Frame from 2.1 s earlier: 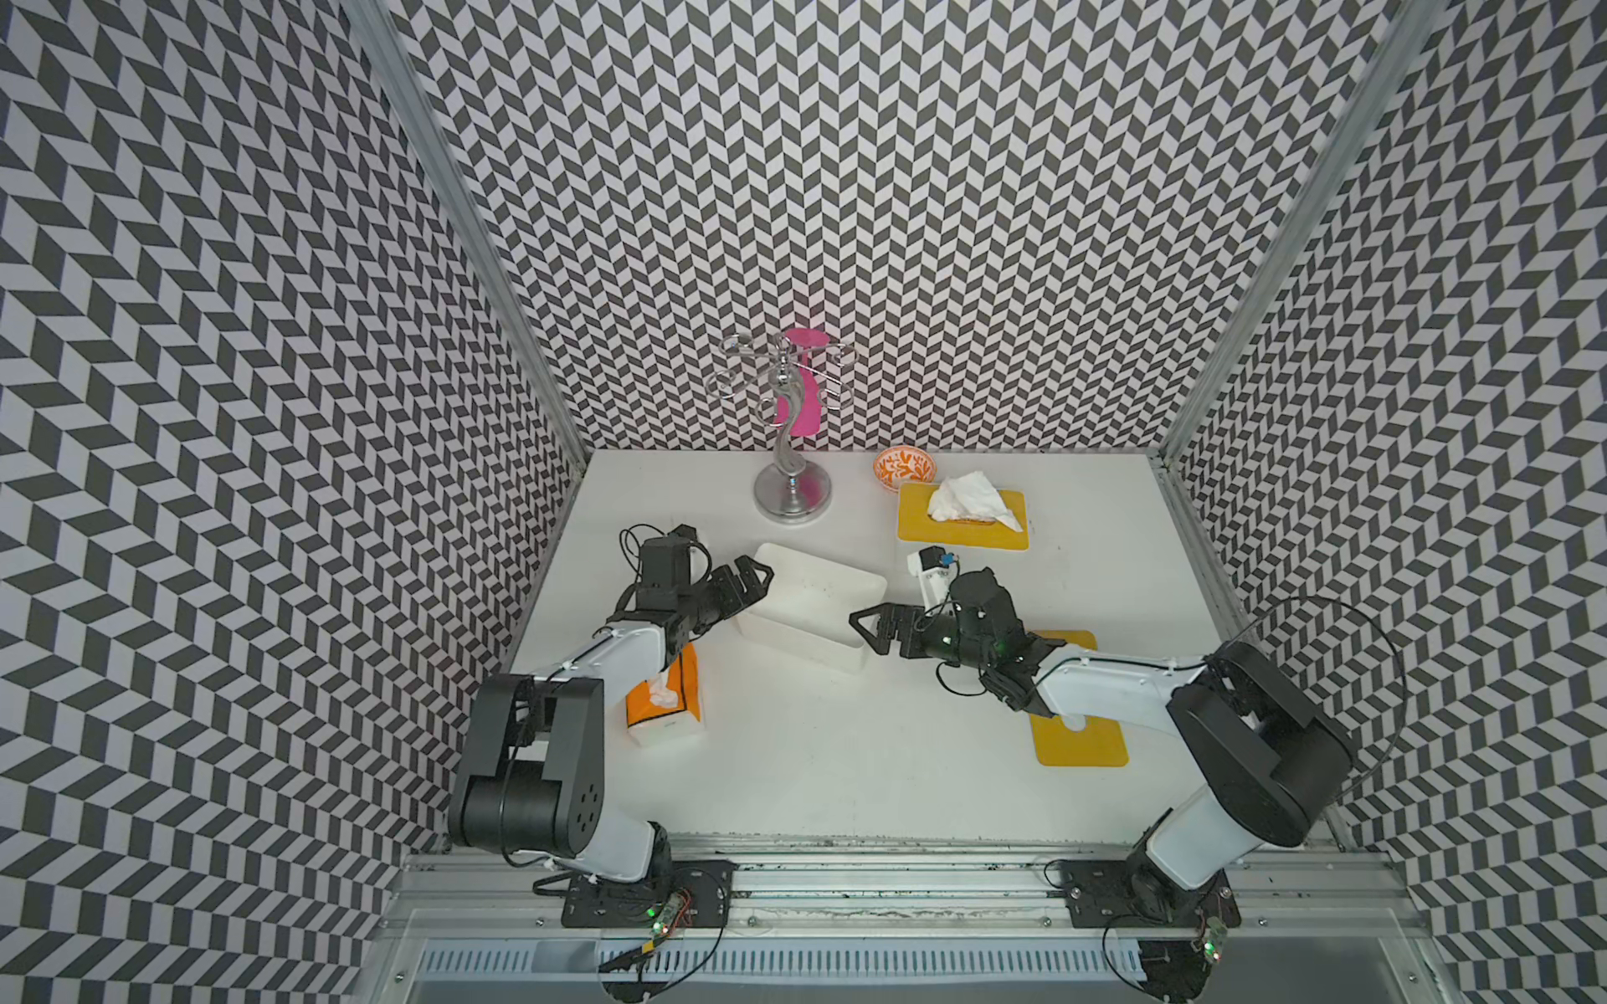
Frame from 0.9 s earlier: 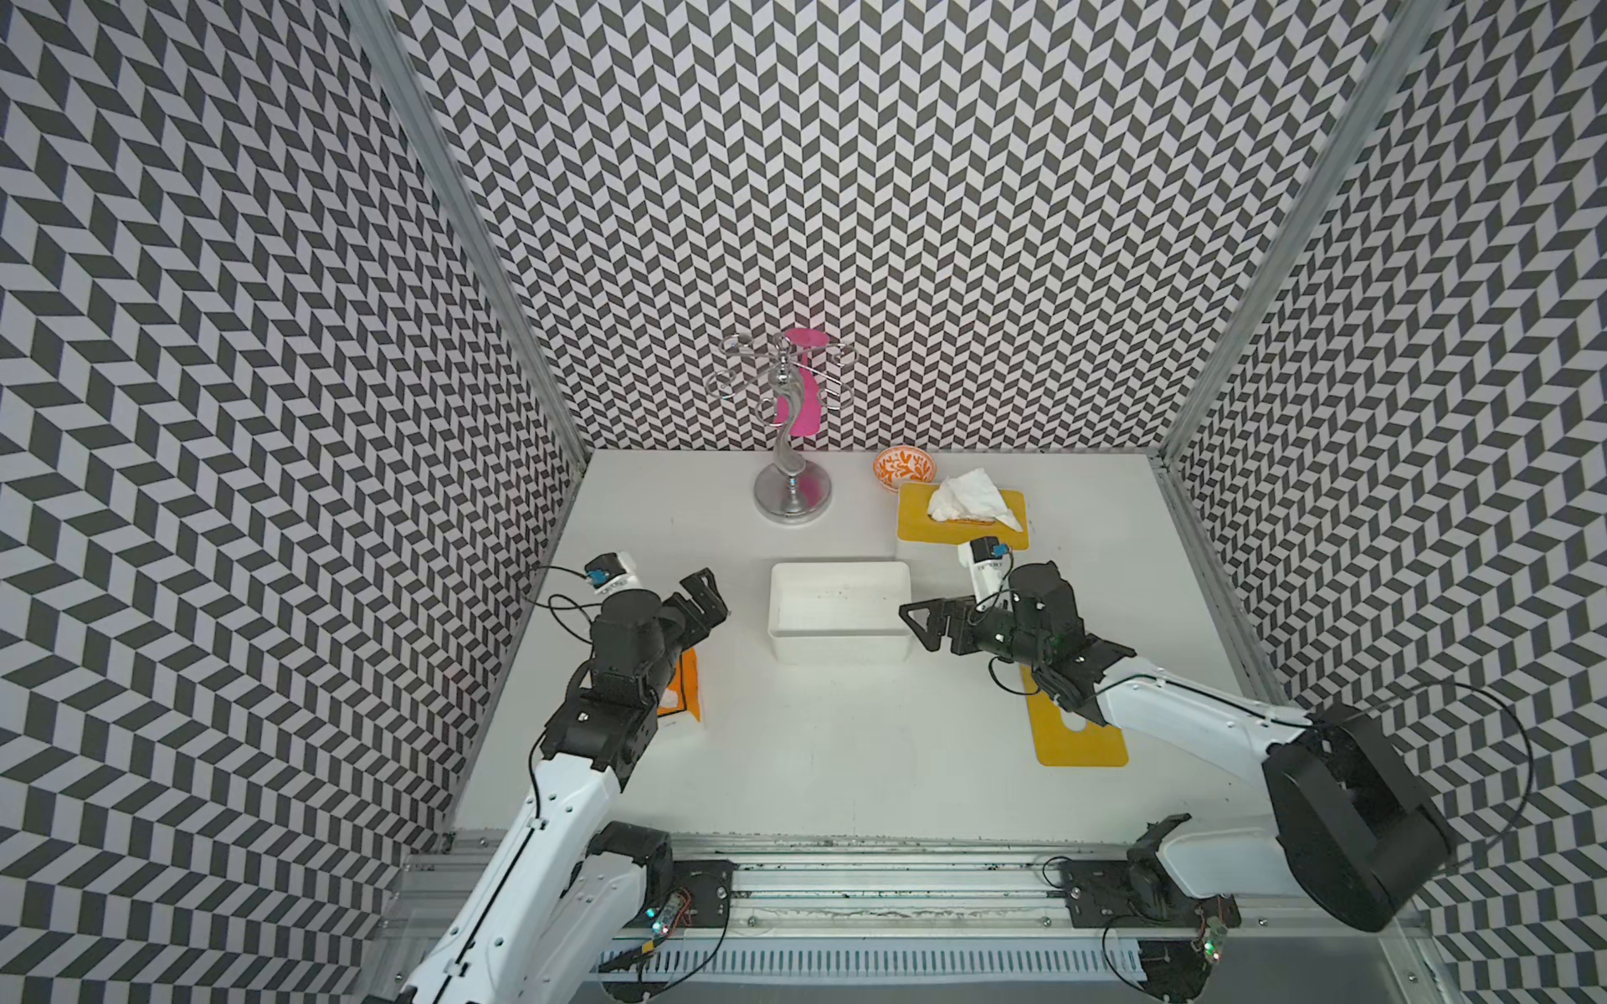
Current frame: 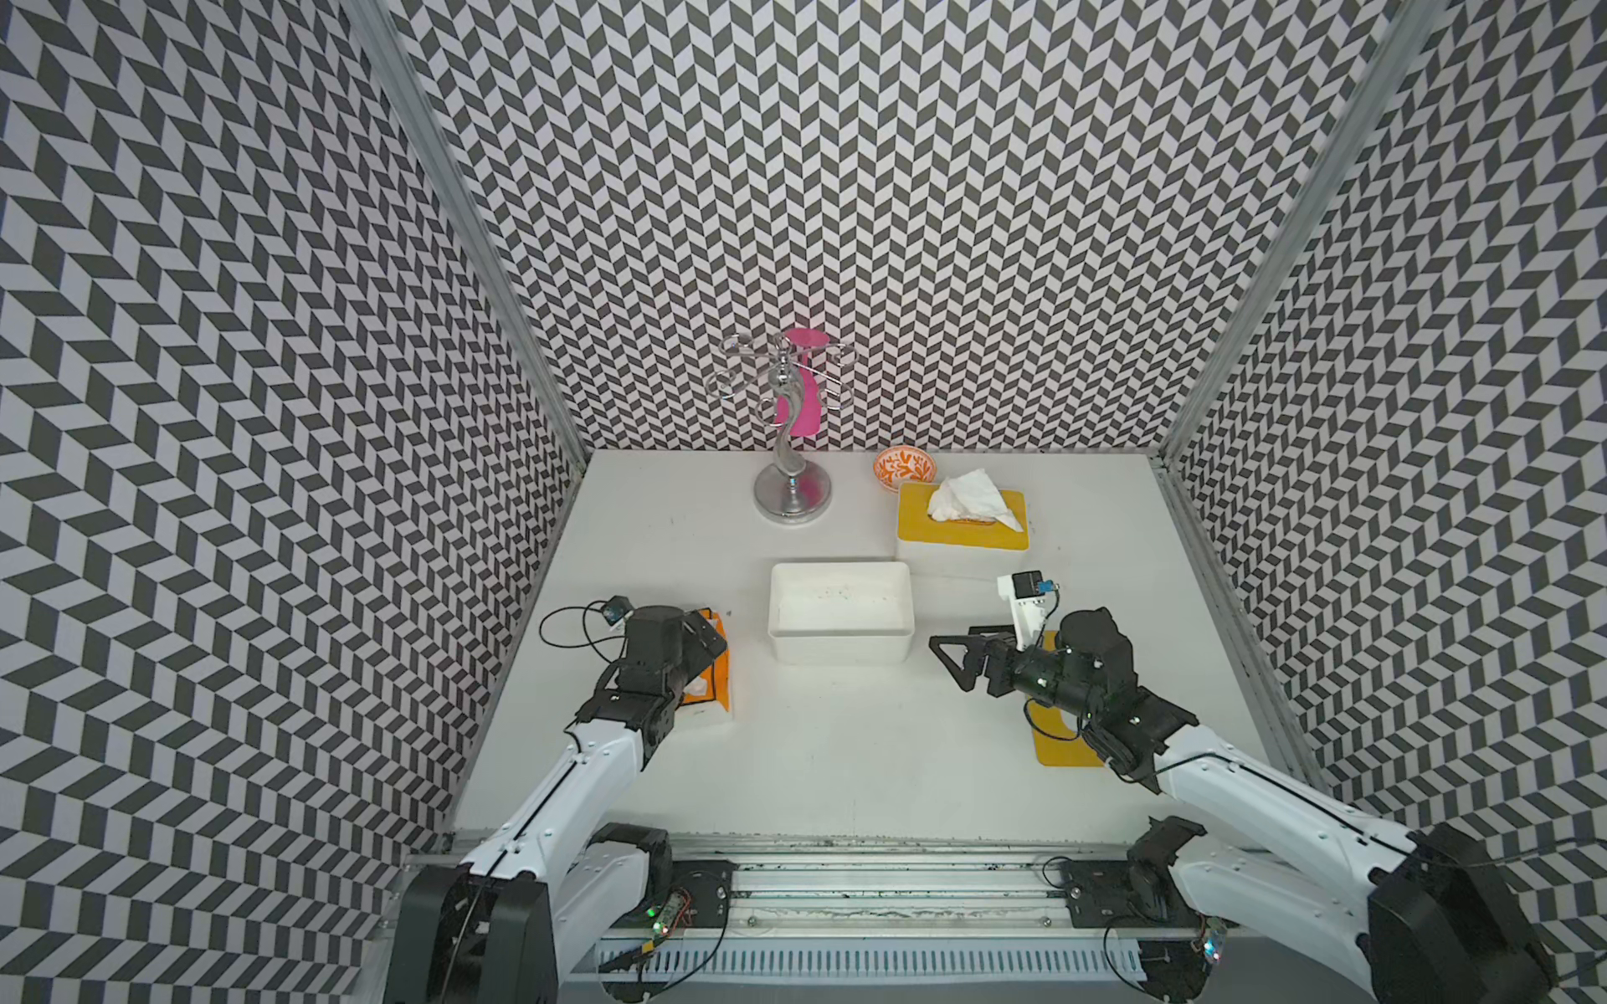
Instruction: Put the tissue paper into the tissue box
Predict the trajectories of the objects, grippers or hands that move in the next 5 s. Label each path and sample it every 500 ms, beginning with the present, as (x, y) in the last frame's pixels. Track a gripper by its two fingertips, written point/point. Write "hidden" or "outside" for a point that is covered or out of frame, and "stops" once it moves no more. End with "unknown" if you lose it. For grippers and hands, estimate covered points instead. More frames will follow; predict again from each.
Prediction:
orange tissue pack: (698, 670) (713, 675) (713, 675) (711, 675) (714, 675) (715, 675) (714, 667) (717, 647) (719, 627) (763, 588) (832, 574)
robot's left gripper: (657, 665)/(706, 623) (678, 606)/(739, 584) (680, 627)/(742, 614) (670, 630)/(732, 615) (674, 644)/(735, 629) (673, 638)/(736, 622) (681, 649)/(743, 635) (692, 648)/(737, 638) (696, 620)/(729, 613) (721, 531)/(753, 534) (826, 539)/(850, 562)
robot's right gripper: (931, 641)/(969, 632) (937, 650)/(976, 640) (944, 655)/(983, 645) (945, 658)/(984, 648) (947, 660)/(986, 650) (948, 659)/(986, 649) (949, 659)/(987, 649) (949, 659)/(987, 648) (950, 663)/(988, 652) (963, 659)/(1004, 646) (982, 657)/(1026, 641)

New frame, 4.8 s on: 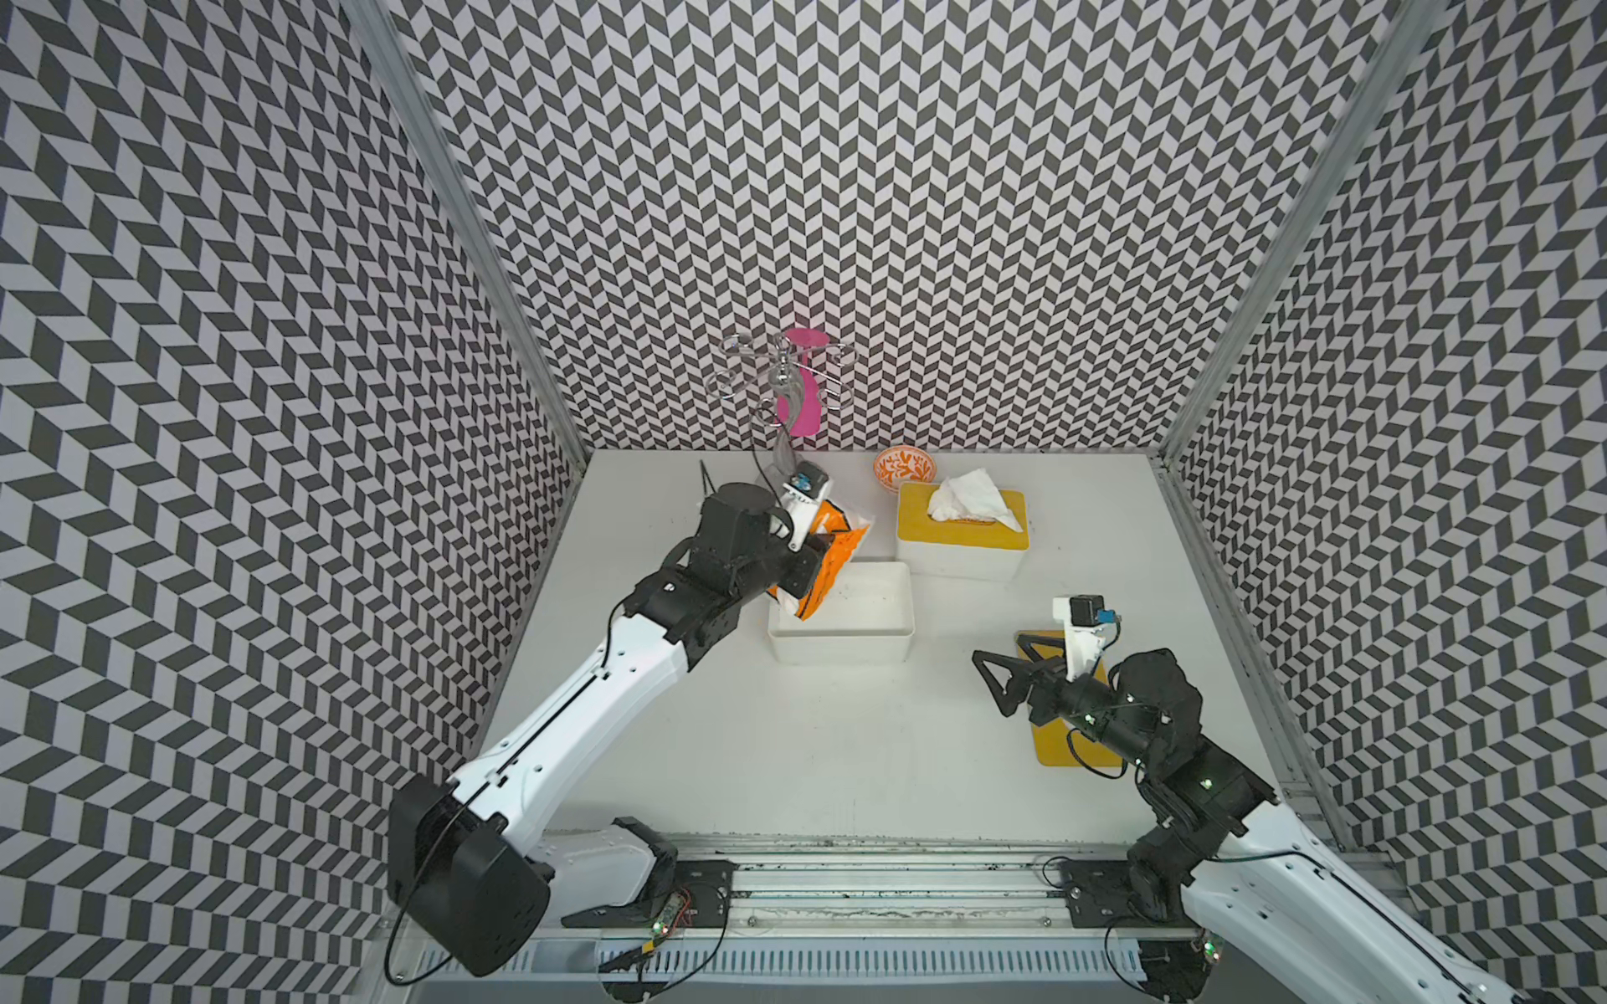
orange tissue pack: (824, 562) (844, 592) (848, 608) (850, 611) (853, 607) (851, 608) stops
robot's left gripper: (802, 519)/(829, 536) (836, 549)/(855, 575) (851, 566)/(870, 602) (856, 554)/(884, 603) (772, 490)/(838, 531) (703, 528)/(778, 550) (691, 537)/(768, 553) (696, 552)/(771, 567) (701, 592)/(771, 606) stops
robot's right gripper: (975, 654)/(1018, 640) (986, 658)/(1030, 642) (986, 658)/(1030, 643) (980, 660)/(1024, 646) (924, 611)/(973, 597) (846, 592)/(880, 577) (823, 622)/(848, 610) (815, 616)/(848, 600) (952, 607)/(1005, 603) (1010, 661)/(1060, 669) (1016, 666)/(1058, 673)

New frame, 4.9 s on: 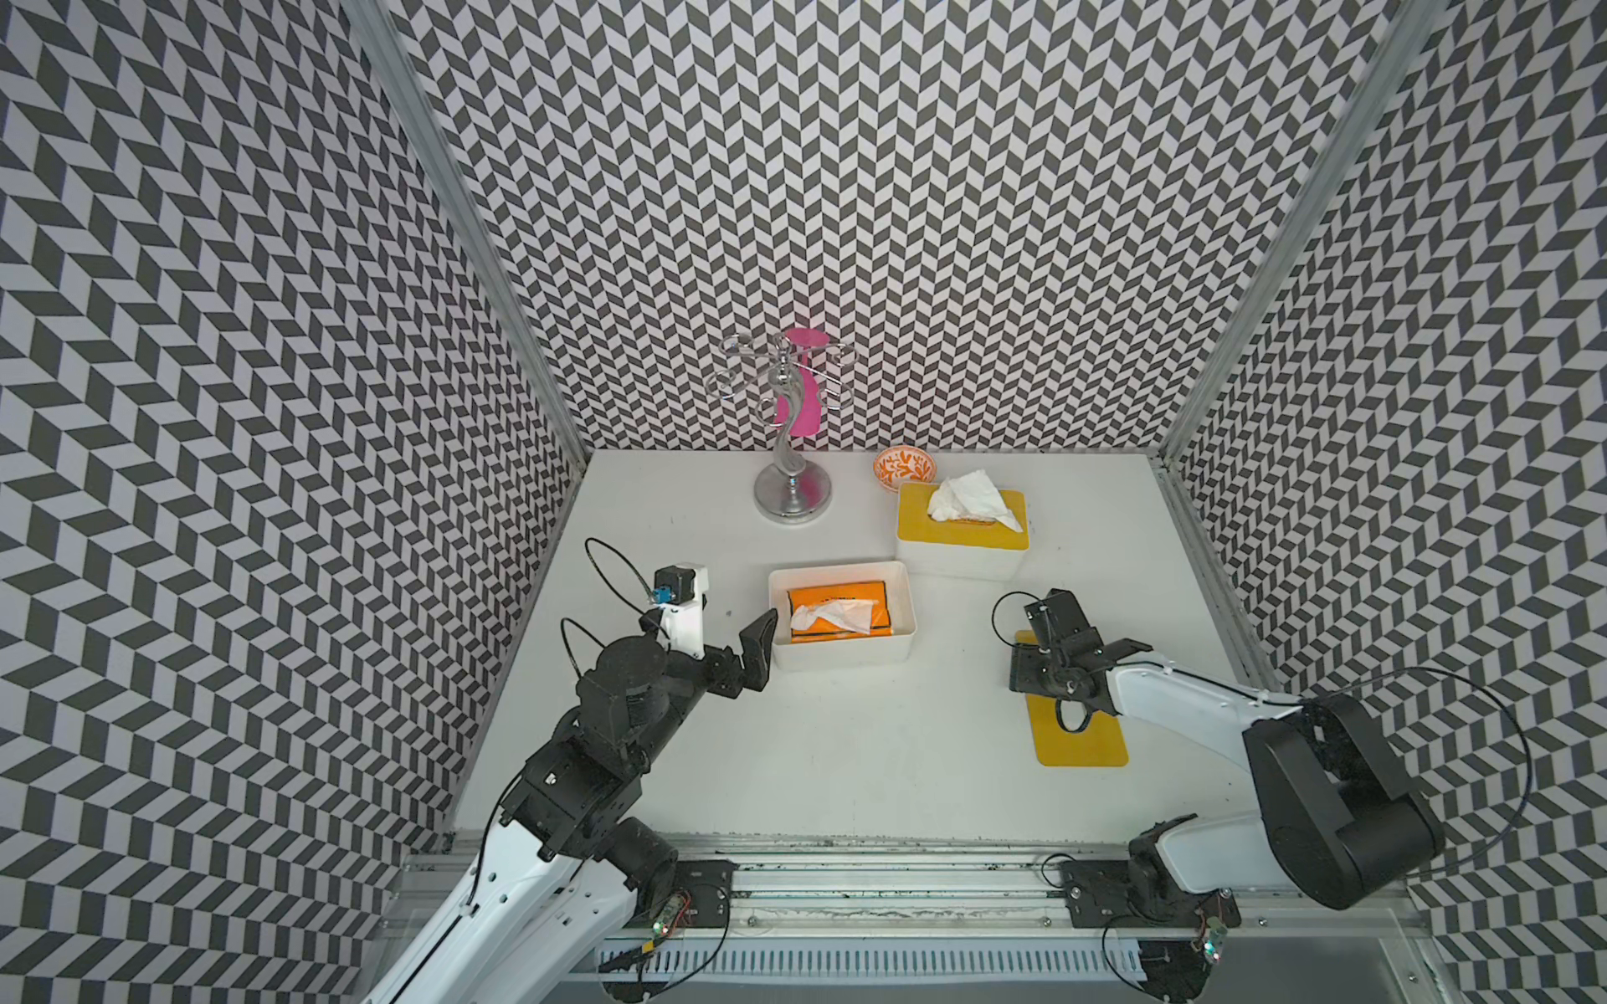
yellow slotted lid: (1072, 698) (1054, 689) (1004, 675) (981, 672) stops
robot's left gripper: (706, 598)/(775, 612) (706, 598)/(775, 613) (707, 599)/(775, 613) (706, 599)/(775, 614) (706, 599)/(775, 614) (707, 599)/(776, 614) (708, 600)/(777, 615) (708, 600)/(777, 616) (709, 601)/(778, 617) (710, 602)/(779, 618) (746, 609)/(809, 628)
robot's right gripper: (1017, 667)/(1060, 674) (1012, 657)/(1043, 660) (937, 643)/(968, 641) (928, 675)/(965, 668) (938, 688)/(975, 682) (938, 692)/(973, 685) (933, 696)/(967, 689) (931, 697)/(960, 691) (933, 704)/(961, 698) (953, 705)/(981, 699) (957, 691)/(986, 685)

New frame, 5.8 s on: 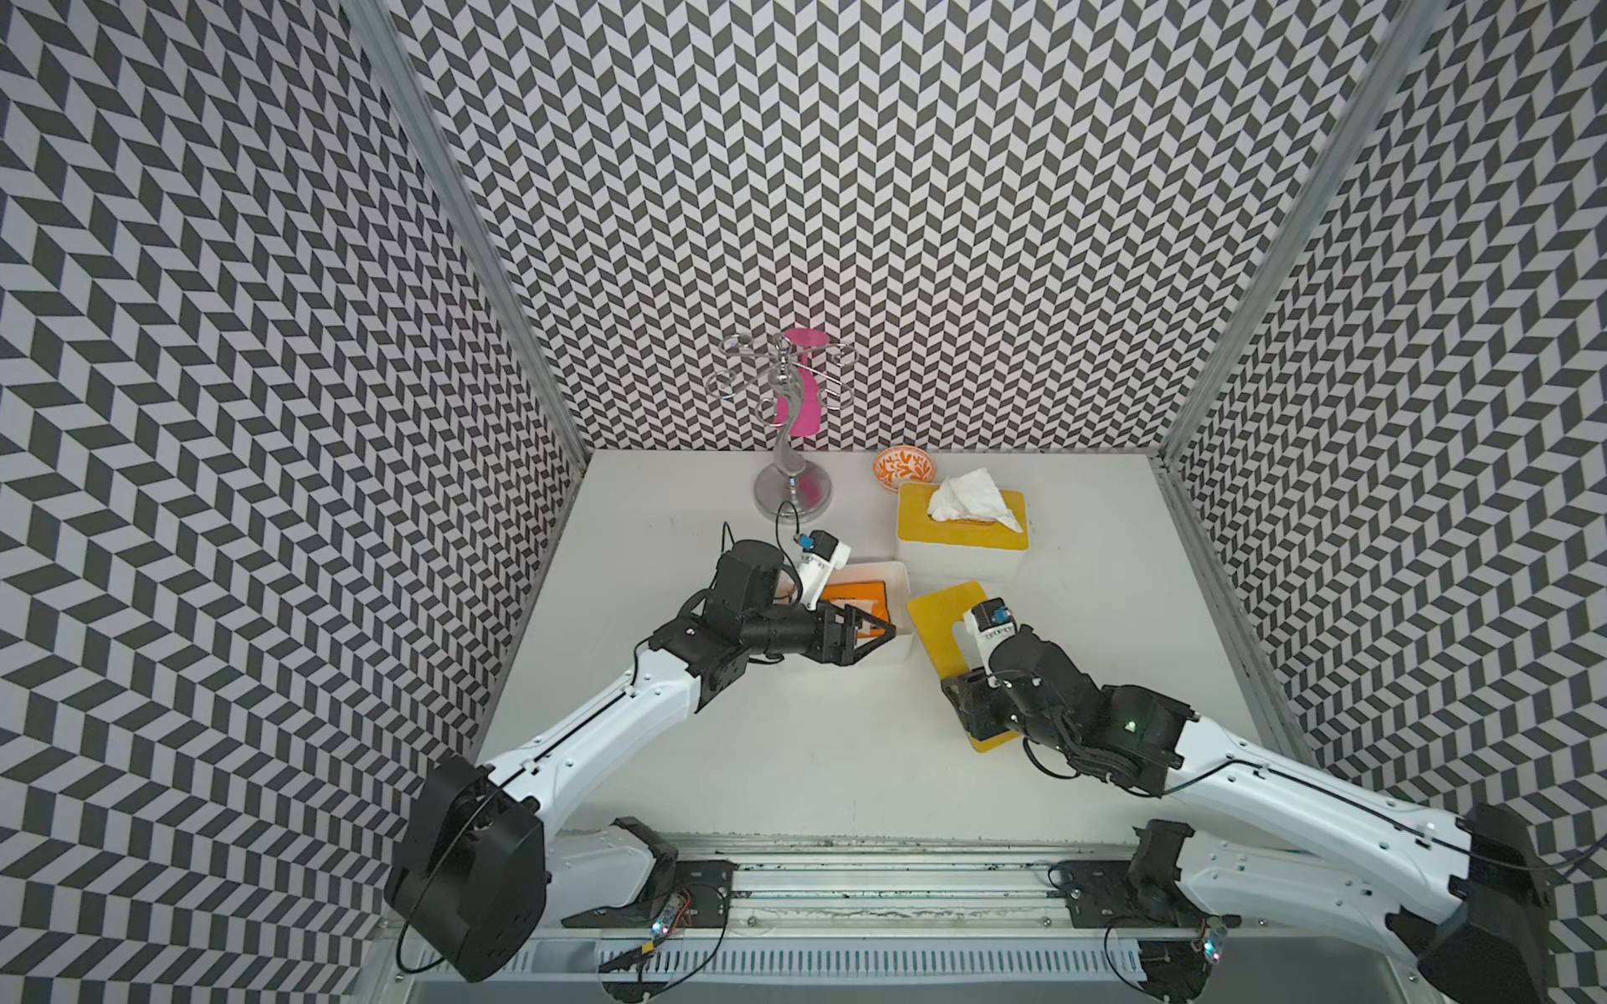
yellow slotted lid: (977, 665) (972, 673) (972, 675) (970, 675) (966, 676) (961, 678) (959, 680) (957, 685) (937, 663) (846, 602) (844, 597)
robot's left gripper: (864, 623)/(895, 632) (892, 626)/(911, 627) (906, 625)/(918, 625) (901, 628)/(923, 629) (893, 624)/(918, 626) (888, 617)/(910, 617) (896, 623)/(910, 622) (908, 630)/(910, 630) (881, 618)/(882, 618) (776, 593)/(777, 592) (762, 595)/(762, 593)
robot's right gripper: (945, 684)/(972, 675) (937, 693)/(964, 682) (937, 696)/(964, 686) (937, 695)/(964, 685) (935, 695)/(962, 685) (930, 697)/(957, 686) (928, 701)/(954, 688) (930, 698)/(953, 687) (921, 680)/(951, 663) (940, 657)/(963, 642) (942, 636)/(943, 639)

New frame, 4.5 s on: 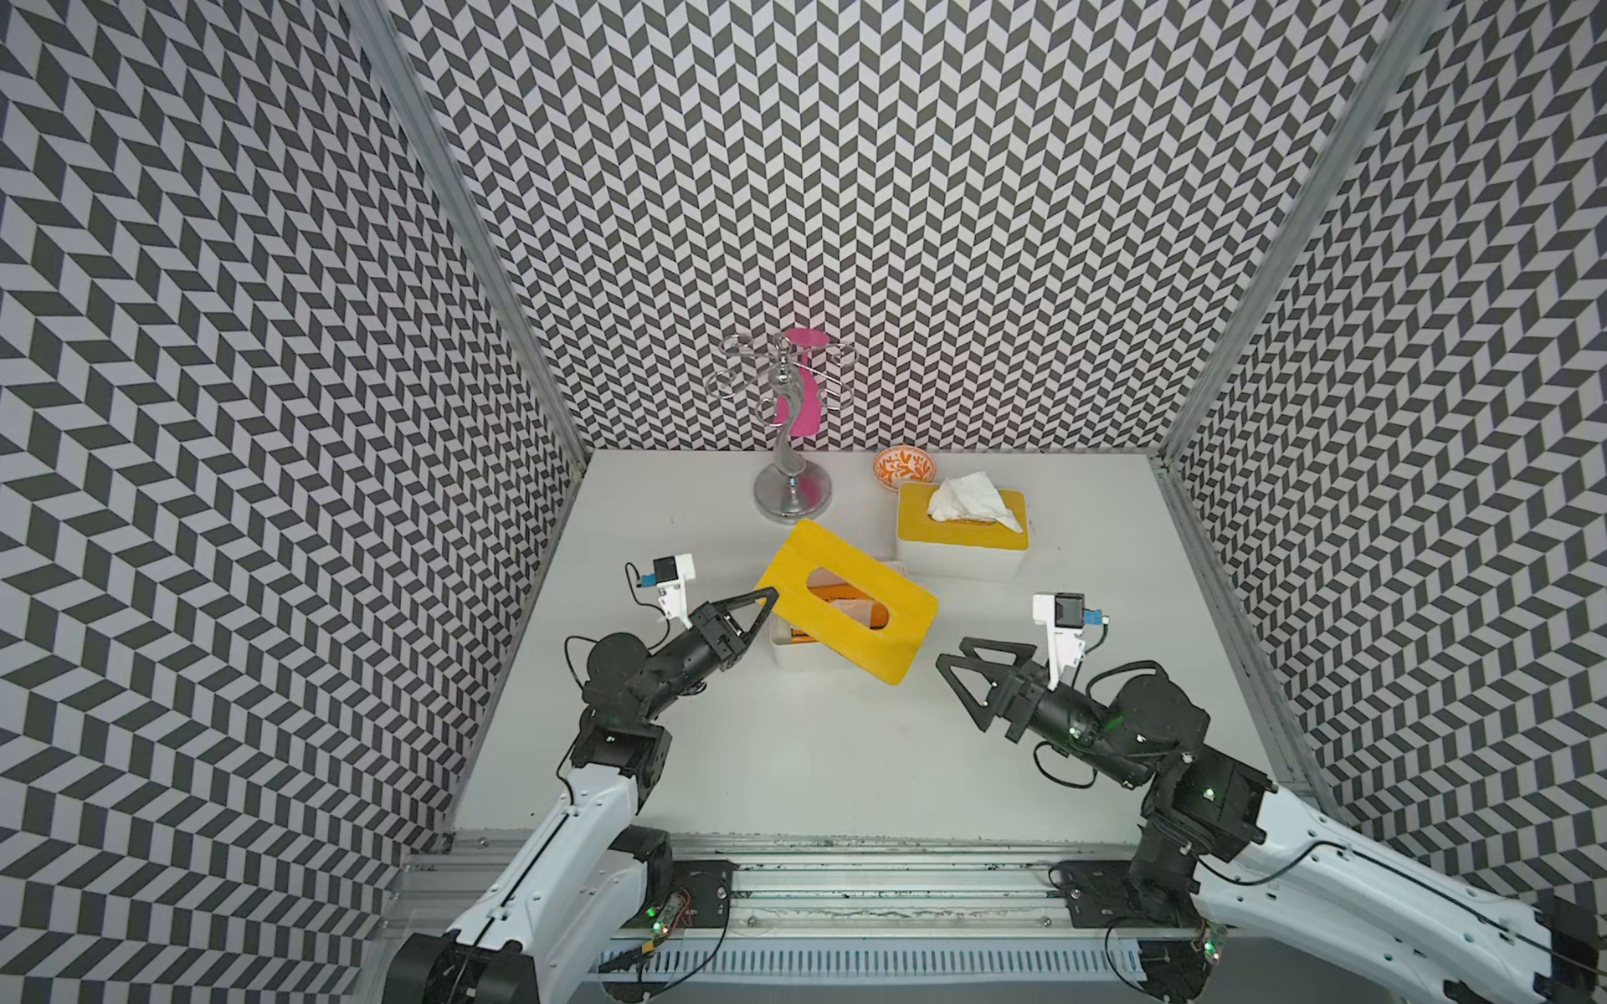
yellow slotted lid: (846, 602) (844, 597) (844, 597) (844, 597) (844, 597) (842, 597) (844, 597) (849, 597) (941, 562) (943, 584) (944, 606)
robot's left gripper: (776, 593)/(777, 592) (762, 595)/(762, 593) (763, 595)/(762, 593) (763, 595)/(762, 594) (762, 595)/(761, 594) (761, 594)/(760, 593) (761, 596)/(760, 595) (760, 594)/(762, 585) (737, 594)/(768, 576) (748, 610)/(778, 598) (760, 616)/(779, 610)
robot's right gripper: (940, 657)/(963, 642) (942, 636)/(943, 639) (929, 631)/(923, 634) (919, 628)/(914, 632) (915, 617)/(911, 622) (910, 615)/(907, 618) (899, 620)/(898, 622) (908, 614)/(908, 616) (995, 596)/(995, 597) (996, 637)/(997, 638) (997, 641)/(998, 642)

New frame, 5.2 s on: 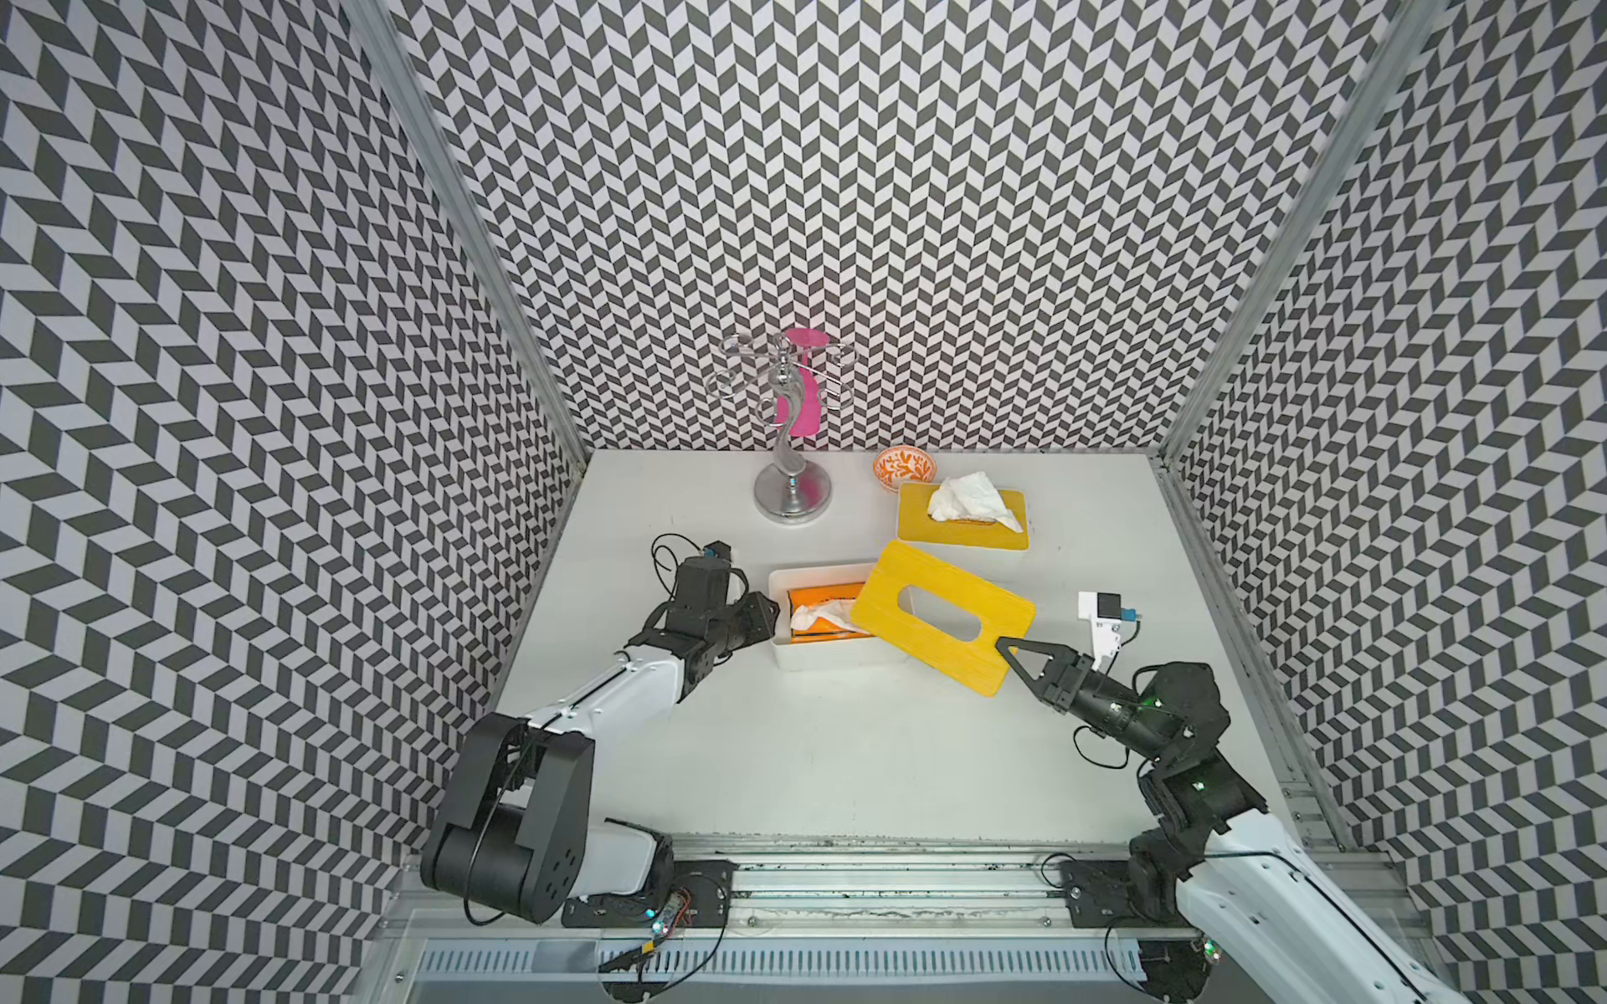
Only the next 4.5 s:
white open box: (841, 615) (841, 635) (841, 655) stops
orange tissue pack: (839, 612) (839, 632) (839, 652) stops
yellow slotted lid: (944, 615) (929, 637) (915, 659) (893, 661) (865, 656) (847, 658) stops
robot's left gripper: (765, 612)/(778, 608) (775, 617)/(779, 616) (770, 647)/(776, 647) (748, 630)/(790, 625) (737, 620)/(795, 615) stops
robot's right gripper: (998, 642)/(998, 643) (991, 650)/(992, 651) (978, 667)/(979, 668) (964, 681)/(964, 682) (920, 660)/(920, 662) (905, 658)/(905, 660) stops

